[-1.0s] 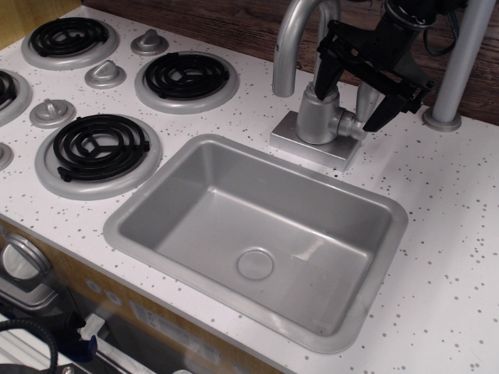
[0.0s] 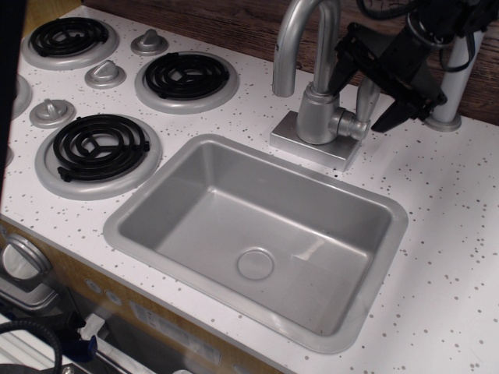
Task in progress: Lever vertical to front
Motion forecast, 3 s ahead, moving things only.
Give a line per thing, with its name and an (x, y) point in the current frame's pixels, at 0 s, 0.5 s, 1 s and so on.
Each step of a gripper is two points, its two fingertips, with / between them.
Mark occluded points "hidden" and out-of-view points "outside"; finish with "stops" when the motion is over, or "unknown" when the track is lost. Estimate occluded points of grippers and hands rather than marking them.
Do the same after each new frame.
silver faucet lever: (364, 107) (364, 107) (364, 107) (359, 115) (354, 130) (351, 140) (350, 143)
black robot gripper: (331, 93)/(376, 129) (343, 73)/(384, 105) (356, 83)/(378, 99) (348, 99)/(373, 114) (338, 126)/(363, 138) (333, 144)/(358, 156) (321, 144)/(362, 162)

